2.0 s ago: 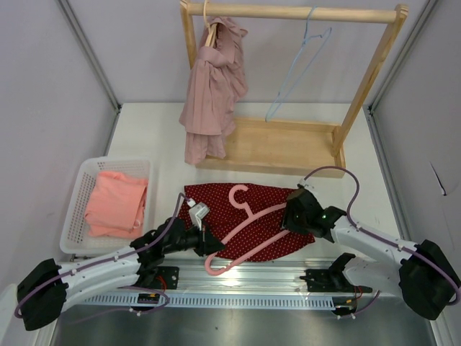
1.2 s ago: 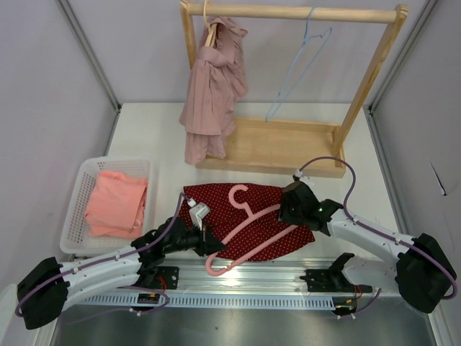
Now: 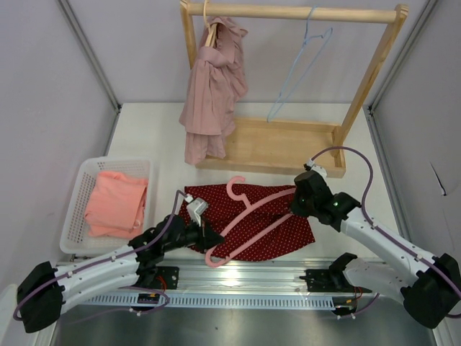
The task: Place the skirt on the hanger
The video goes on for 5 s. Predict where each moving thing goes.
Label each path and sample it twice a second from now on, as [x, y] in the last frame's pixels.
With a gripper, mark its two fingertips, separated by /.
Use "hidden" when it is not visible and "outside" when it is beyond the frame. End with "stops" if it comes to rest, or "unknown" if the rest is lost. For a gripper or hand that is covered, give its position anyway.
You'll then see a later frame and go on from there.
pink plastic hanger: [250, 220] [246, 210] [245, 207] [245, 207] [244, 207] [244, 207] [243, 206] [242, 207] stops
robot's left gripper: [223, 237]/[224, 238] [220, 227]/[220, 228] [219, 225]/[220, 225] [220, 225]/[221, 225] [220, 225]/[221, 225] [219, 223]/[221, 224] [214, 208]/[224, 212] [215, 216]/[225, 221] [217, 203]/[232, 210] [218, 194]/[231, 200] [226, 202]/[236, 208]
robot's right gripper: [290, 206]/[291, 206] [295, 213]/[297, 214] [272, 196]/[282, 196] [236, 187]/[249, 181] [229, 190]/[241, 182] [239, 189]/[242, 188] [238, 185]/[241, 183] [237, 190]/[240, 188] stops

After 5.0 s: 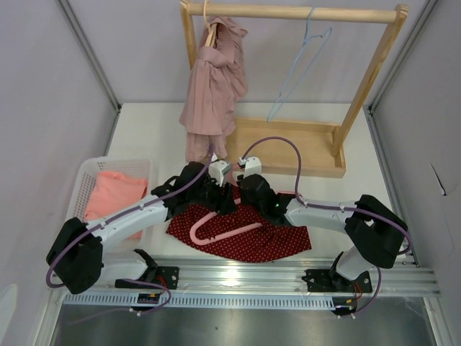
pink plastic hanger: [241, 210] [241, 210] [242, 210] [243, 208] [245, 207] [246, 205] [246, 205] [246, 204] [246, 201] stops
robot's left gripper: [226, 202]/[236, 208] [227, 196]/[237, 202] [230, 201]/[237, 205] [235, 204]/[235, 204] [234, 203]/[234, 203] [236, 203]/[236, 203] [236, 202]/[236, 202] [235, 201]/[235, 201] [235, 199]/[235, 199] stops
robot's right gripper: [240, 189]/[244, 188] [241, 188]/[245, 187] [241, 188]/[245, 187] [242, 185]/[245, 184] [244, 190]/[257, 188] [259, 210]/[269, 209] [259, 220]/[273, 219] [272, 217]/[272, 217] [284, 211]/[285, 211] [283, 216]/[296, 218] [284, 217]/[292, 220]

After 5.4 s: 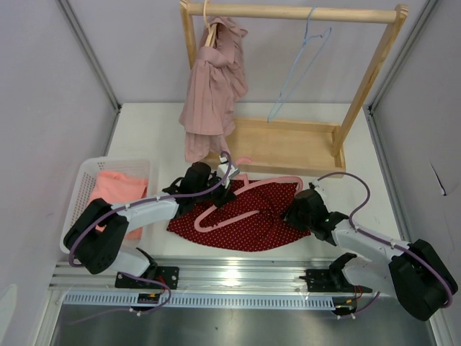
red polka-dot skirt: [242, 216] [241, 214] [245, 211] [248, 208] [249, 206] [247, 205] stops
pink plastic hanger: [246, 198] [245, 197] [245, 193] [245, 190] [245, 187] stops
robot's left gripper: [235, 196]/[235, 196] [234, 195]/[234, 195] [234, 194]/[234, 194] [234, 190]/[234, 190] [235, 186]/[235, 186] stops
robot's right gripper: [282, 216]/[288, 219] [285, 216]/[285, 216] [302, 210]/[302, 210] [312, 206]/[312, 207] [304, 206]/[312, 210] [241, 206]/[248, 205] [219, 198]/[226, 197] [219, 198]/[228, 197] [221, 199]/[229, 198] [215, 215]/[223, 212] [215, 207]/[224, 205]

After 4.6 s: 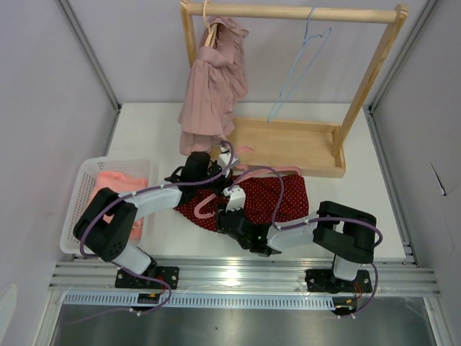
red polka-dot skirt: [244, 205] [244, 205] [244, 205] [244, 205] [245, 205] [244, 203] [244, 201] [235, 197] [237, 206] [238, 204] [236, 199]
pink plastic hanger: [245, 185] [245, 185] [246, 185] [246, 185] [247, 184] [247, 180] [247, 176] [242, 172] [246, 189] [250, 186] [244, 174]
robot's left gripper: [235, 185]/[235, 185] [235, 185]/[235, 185] [236, 185]/[236, 185] [236, 185]/[236, 185] [237, 183]/[237, 183] [239, 182]/[239, 182] [238, 178]/[238, 178] [232, 176]/[232, 176] [238, 193]/[238, 193] [244, 188]/[244, 188] [234, 173]/[234, 173]
robot's right gripper: [215, 214]/[224, 212] [215, 206]/[224, 204] [218, 211]/[225, 209] [227, 212]/[227, 212] [231, 226]/[231, 226] [233, 244]/[233, 244] [229, 248]/[229, 248] [228, 243]/[228, 243] [231, 223]/[231, 223] [232, 224]/[232, 224] [234, 229]/[234, 229]

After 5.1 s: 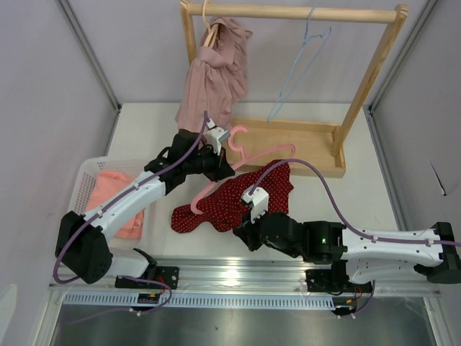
red polka-dot skirt: [236, 199] [234, 198] [234, 196] [229, 197] [230, 201] [232, 198] [234, 196] [237, 193] [240, 190] [244, 183] [247, 177]
pink plastic hanger: [243, 172] [243, 164] [241, 169] [236, 171] [236, 172] [234, 172] [233, 170] [236, 167] [235, 164] [234, 159] [237, 152]
robot's left gripper: [234, 173]/[234, 173] [232, 167]/[232, 167] [229, 173]/[229, 173] [223, 176]/[223, 176] [222, 178]/[222, 178] [219, 177]/[219, 177] [217, 177]/[217, 177] [219, 174]/[219, 174] [218, 170]/[218, 170] [216, 166]/[216, 166] [221, 160]/[221, 160]
robot's right gripper: [234, 230]/[234, 230] [231, 252]/[235, 248] [255, 198]/[271, 193] [293, 168]/[307, 169] [284, 172]/[294, 171] [303, 161]/[304, 161] [305, 161]/[312, 161] [290, 170]/[299, 167] [308, 161]/[308, 161] [298, 166]/[300, 165] [284, 179]/[296, 176]

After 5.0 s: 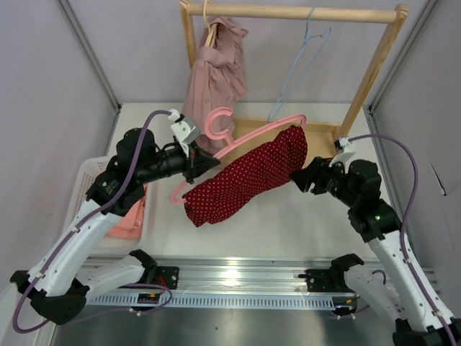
red polka-dot skirt: [246, 177] [249, 175] [253, 170] [256, 167] [256, 167] [254, 167] [244, 176] [229, 183] [218, 184] [224, 176] [246, 137]
pink plastic hanger: [236, 151] [242, 151] [247, 147] [249, 143] [249, 142] [249, 139] [243, 147] [230, 153] [222, 154] [226, 144] [246, 108]
robot's left gripper: [220, 160]/[220, 160] [229, 158]/[229, 158] [236, 155]/[236, 155] [237, 152]/[237, 152] [237, 150]/[237, 150] [240, 144]/[240, 144] [235, 148]/[235, 148] [223, 158]/[223, 158] [217, 158]/[217, 158] [219, 146]/[219, 146] [245, 106]/[245, 106]
robot's right gripper: [291, 174]/[303, 172] [229, 214]/[239, 205] [203, 203]/[215, 194] [201, 206]/[213, 197] [208, 197]/[208, 197] [210, 199]/[211, 198] [220, 192]/[235, 182] [302, 128]/[319, 129] [300, 129]/[315, 131] stops

